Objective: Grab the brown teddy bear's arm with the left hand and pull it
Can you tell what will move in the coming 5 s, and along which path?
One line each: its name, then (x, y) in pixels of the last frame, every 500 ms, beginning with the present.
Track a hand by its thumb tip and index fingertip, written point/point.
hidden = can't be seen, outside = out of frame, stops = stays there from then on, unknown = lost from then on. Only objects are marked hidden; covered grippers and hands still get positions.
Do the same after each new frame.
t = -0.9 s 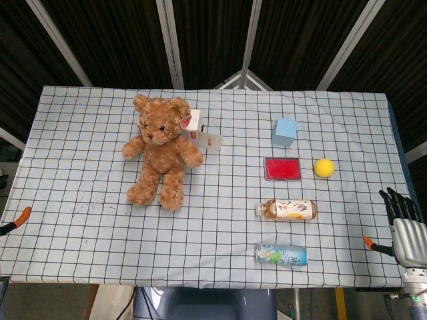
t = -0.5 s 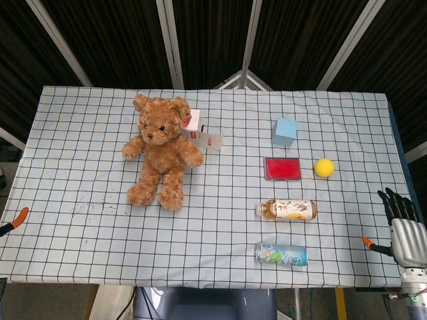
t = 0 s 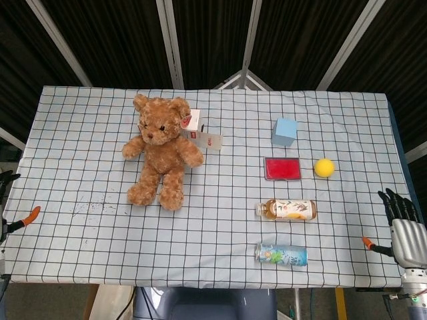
left robot hand: (39, 207)/(20, 175) (80, 183)/(71, 156) (108, 160)/(102, 139) (127, 158)/(122, 139) (138, 155)/(133, 137) (138, 151)/(135, 136) (136, 149)/(134, 136) (132, 144)/(131, 134) (130, 141)/(130, 132) (135, 141)/(134, 133) (132, 148)/(131, 139)

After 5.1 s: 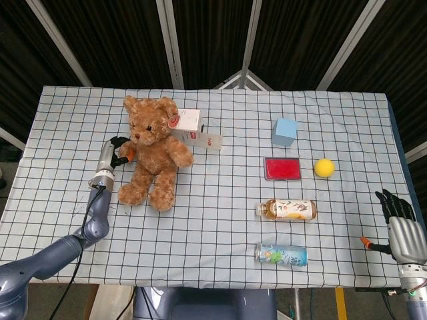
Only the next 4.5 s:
brown teddy bear: (153, 152) (162, 152) (159, 151) (153, 152) (159, 151) (157, 151) (154, 152) (159, 151) (156, 151) (154, 151)
left robot hand: (131, 150)/(130, 140) (138, 143)/(137, 133) (133, 142)/(132, 133) (132, 149)/(130, 140) (134, 144)/(132, 134) (131, 143)/(130, 133) (132, 149)/(130, 140) (133, 145)/(132, 135) (133, 150)/(130, 136) (137, 156)/(131, 137)

